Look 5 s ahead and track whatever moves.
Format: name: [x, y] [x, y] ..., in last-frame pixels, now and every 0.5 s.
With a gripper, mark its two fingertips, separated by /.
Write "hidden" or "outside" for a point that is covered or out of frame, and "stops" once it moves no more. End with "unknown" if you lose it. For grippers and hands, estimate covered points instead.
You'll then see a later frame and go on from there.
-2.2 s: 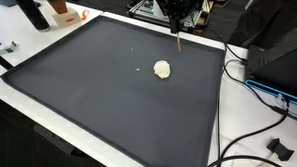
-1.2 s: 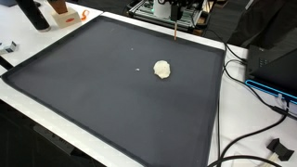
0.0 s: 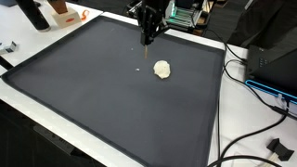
thin wooden stick: [146, 50] [144, 51] [142, 53] [140, 54] [140, 55] [139, 56] [140, 57] [142, 58] [144, 57] [147, 55] [155, 53]
gripper: [145, 42]/[147, 44] [142, 46]/[144, 48] [143, 47]/[145, 49] [142, 48]/[143, 51] [141, 49]/[143, 52] [141, 51]/[143, 53] [143, 53]/[144, 56] [145, 54]/[147, 56] [147, 53]/[148, 55] [149, 51]/[151, 53] [157, 47]/[159, 49]

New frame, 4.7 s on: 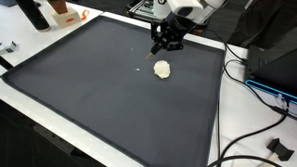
thin wooden stick: [150, 55] [159, 52] [163, 48] [168, 44] [171, 41] [170, 43] [166, 48] [165, 53] [163, 57] [162, 61] [161, 63]
gripper: [152, 49]/[155, 51] [160, 45]/[163, 46] [168, 40]/[171, 40] [171, 32]/[175, 33] [171, 31]/[175, 32] [169, 35]/[172, 36] [165, 41]/[168, 41] [164, 45]/[167, 45] [161, 52]/[164, 51] [159, 55]/[162, 54] [159, 57]/[162, 56]

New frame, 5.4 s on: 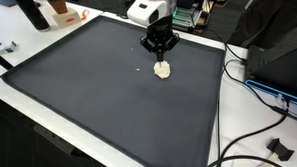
thin wooden stick: [161, 64] [160, 65] [160, 65] [160, 65] [160, 63] [162, 57] [164, 52] [169, 53] [179, 58] stops
gripper: [158, 58]/[161, 58] [158, 60]/[161, 60] [157, 61]/[160, 60] [157, 60]/[160, 60] [158, 57]/[161, 56] [160, 49]/[163, 49] [162, 44]/[165, 43] [166, 46]/[170, 45] [174, 51]/[177, 50] stops

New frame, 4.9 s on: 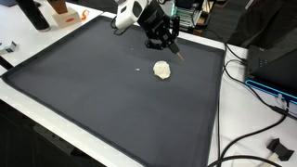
thin wooden stick: [180, 56] [180, 58] [180, 61] [180, 63] [178, 65] [177, 68] [177, 69] [178, 67] [177, 63] [173, 59] [168, 57]
gripper: [173, 51]/[175, 49] [173, 54]/[175, 51] [173, 57]/[175, 54] [173, 60]/[175, 57] [170, 61]/[173, 59] [170, 64]/[172, 62] [169, 65]/[171, 63] [171, 62]/[174, 60] [172, 57]/[175, 55] [168, 51]/[171, 50] [163, 48]/[166, 47]

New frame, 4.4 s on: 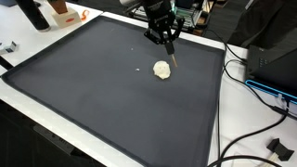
thin wooden stick: [174, 60] [169, 58] [164, 56] [163, 55] [148, 60] [137, 61] [136, 57] [136, 58] [138, 62] [139, 64] [141, 65]
gripper: [169, 52]/[172, 51] [164, 48]/[167, 48] [162, 47]/[165, 47] [162, 47]/[165, 46] [143, 53]/[146, 54] [137, 53]/[140, 55] [138, 50]/[141, 52] [139, 53]/[142, 54] [142, 57]/[144, 59] [143, 60]/[146, 62] [145, 61]/[147, 63]

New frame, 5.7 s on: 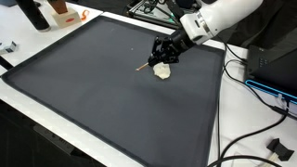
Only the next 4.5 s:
thin wooden stick: [144, 65] [146, 65] [148, 64] [157, 61] [165, 58] [168, 56] [168, 57] [167, 58] stops
gripper: [149, 62]/[151, 64] [152, 61]/[154, 63] [153, 58]/[156, 60] [159, 54]/[162, 55] [167, 50]/[170, 50] [169, 47]/[172, 48] [168, 48]/[172, 48] [166, 52]/[169, 51] [166, 53]/[169, 53] [165, 54]/[168, 54]

